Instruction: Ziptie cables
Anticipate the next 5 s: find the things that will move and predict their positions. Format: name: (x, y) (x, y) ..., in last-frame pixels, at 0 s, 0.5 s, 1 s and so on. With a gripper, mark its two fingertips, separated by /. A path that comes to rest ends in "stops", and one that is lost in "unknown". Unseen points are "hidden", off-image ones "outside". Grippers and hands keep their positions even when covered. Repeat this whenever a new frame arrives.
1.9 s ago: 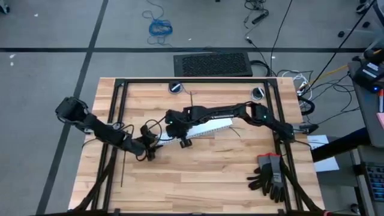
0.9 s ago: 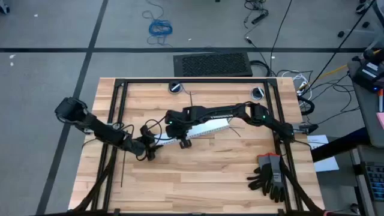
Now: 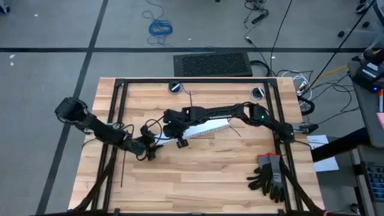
right gripper: (175, 136)/(174, 133) (178, 136)/(177, 132) (168, 138)/(167, 134) (171, 137)/(170, 133) (172, 137)/(172, 134) (167, 139)/(166, 136) (165, 140)/(164, 137) (167, 140)/(166, 136) (170, 138)/(169, 135) (172, 138)/(171, 134) (174, 137)/(174, 133)

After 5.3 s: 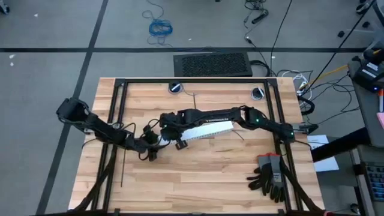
left gripper: (166, 146)/(161, 136) (166, 149)/(161, 137) (163, 143)/(160, 130) (145, 122)/(143, 108) (147, 126)/(145, 113) (148, 129)/(146, 116) stops
right gripper: (173, 137)/(173, 134) (174, 136)/(173, 132) (186, 121)/(185, 116) (236, 86)/(238, 76) (245, 111)/(247, 106) (239, 118)/(240, 113) (237, 122)/(237, 117) (238, 120)/(239, 116) stops

